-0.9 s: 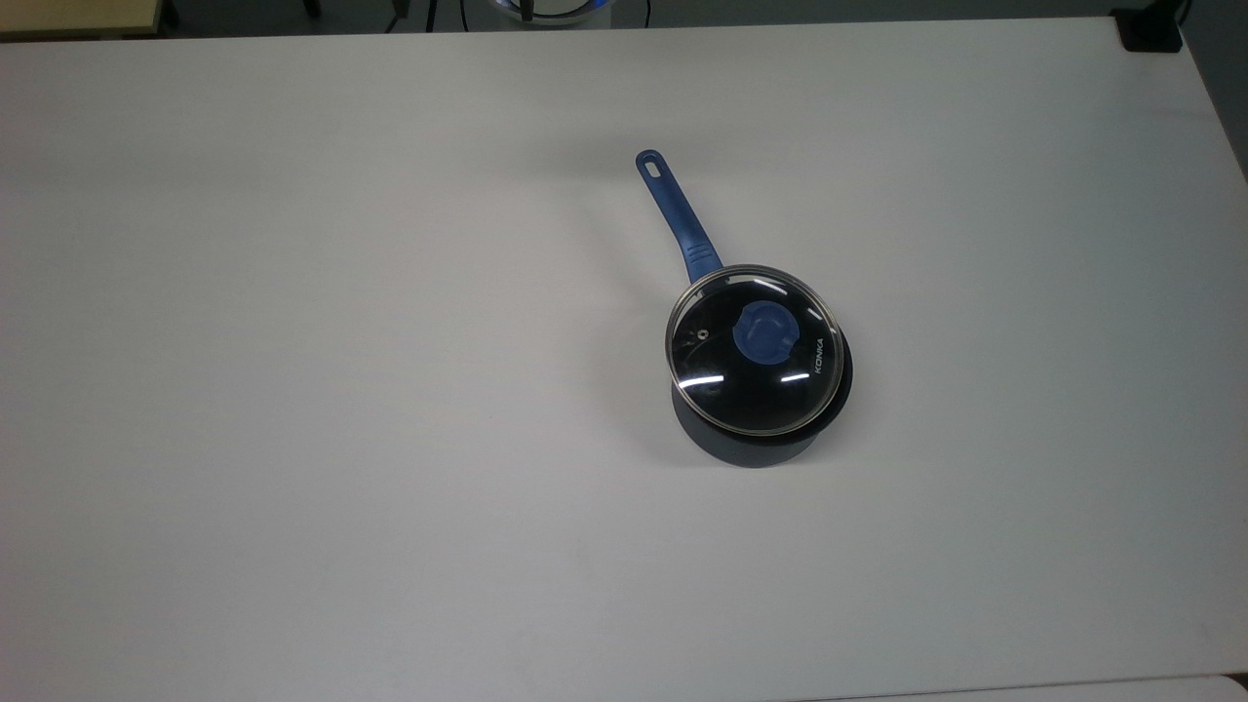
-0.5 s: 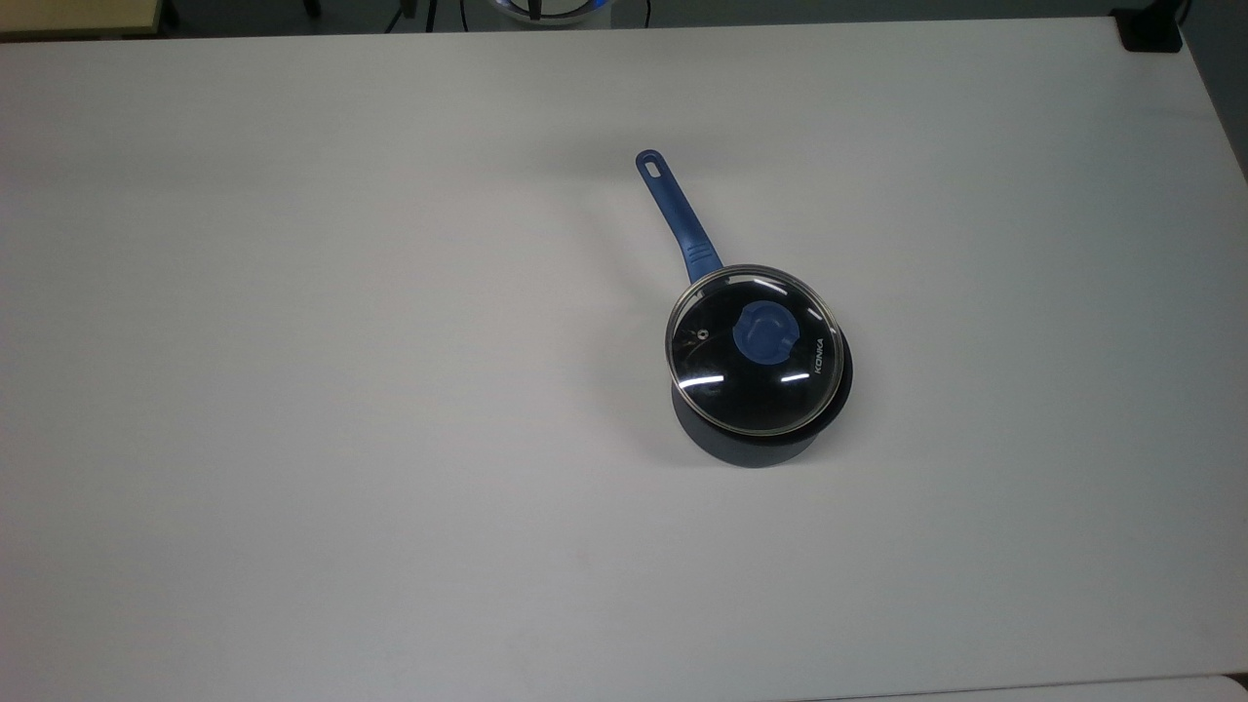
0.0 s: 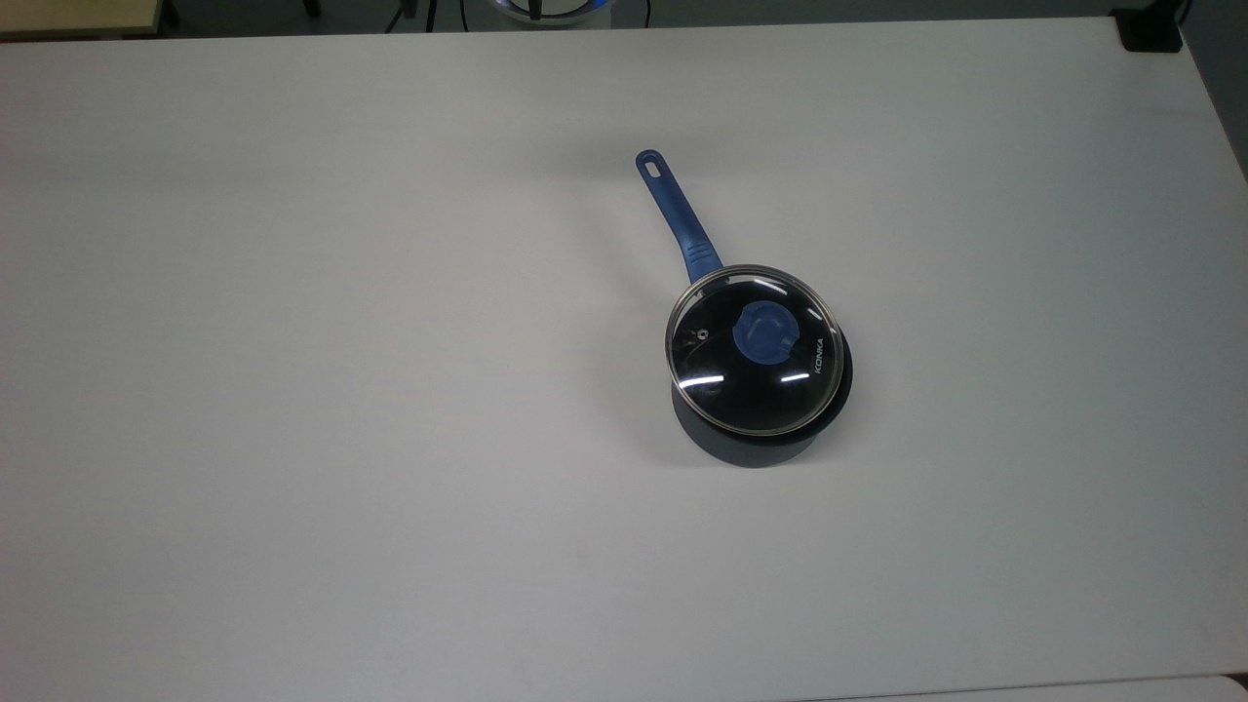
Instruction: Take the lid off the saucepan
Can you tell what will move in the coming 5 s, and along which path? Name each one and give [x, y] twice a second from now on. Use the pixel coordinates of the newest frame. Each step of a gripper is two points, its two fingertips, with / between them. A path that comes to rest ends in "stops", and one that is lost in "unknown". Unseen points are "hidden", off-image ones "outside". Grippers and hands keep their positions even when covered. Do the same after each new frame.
glass lid with blue knob: [757, 349] [757, 349] [757, 349] [757, 349] [757, 349] [757, 349] [758, 350] [763, 356] [758, 357] [710, 330] [620, 295]
gripper: [415, 9]/[530, 12] [419, 12]/[533, 15] [421, 11]/[534, 15] [422, 25]/[534, 28] [508, 88]/[621, 93] [608, 216]/[714, 225] [675, 293]/[773, 307] [709, 321]/[804, 341] [739, 348]/[791, 361] [719, 333]/[769, 345] [590, 274]/[641, 282]

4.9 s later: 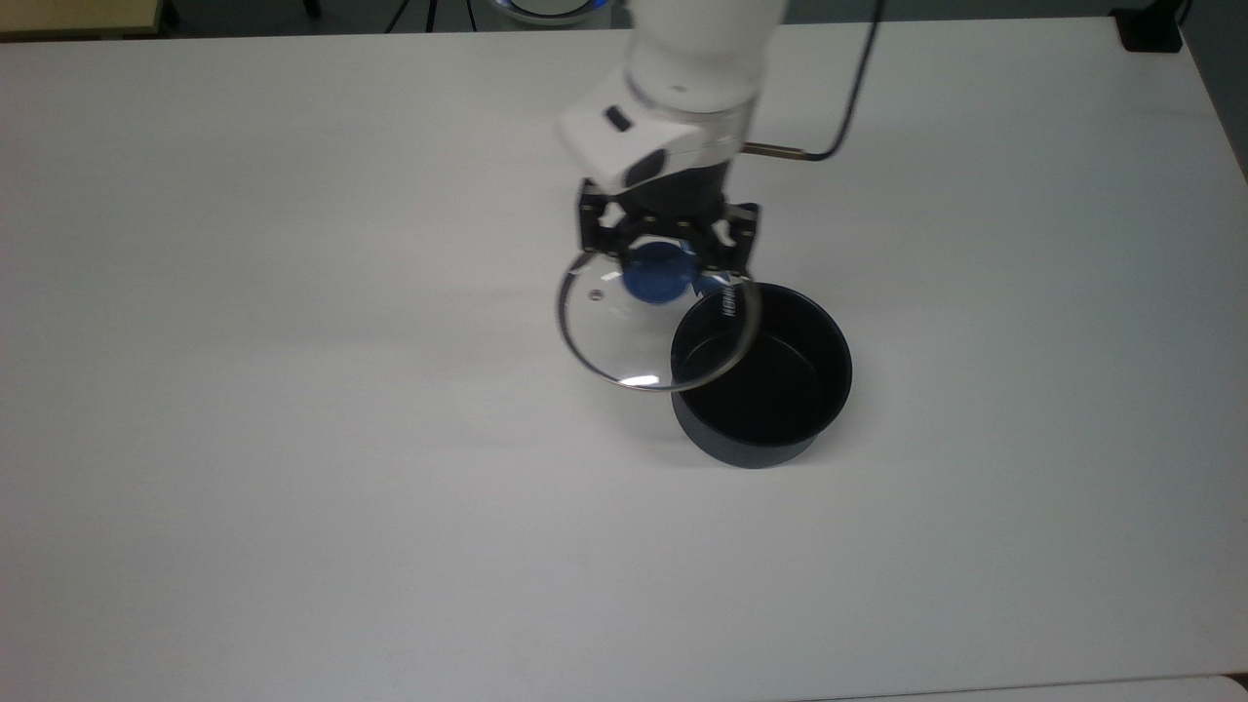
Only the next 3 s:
glass lid with blue knob: [659, 310] [492, 246] [414, 233] [422, 248] stops
gripper: [627, 283]/[678, 292] [453, 213]/[502, 218] [383, 208]/[426, 213] [395, 223]/[439, 228] [343, 166]/[432, 182] outside/[472, 8] [374, 1]/[486, 9]

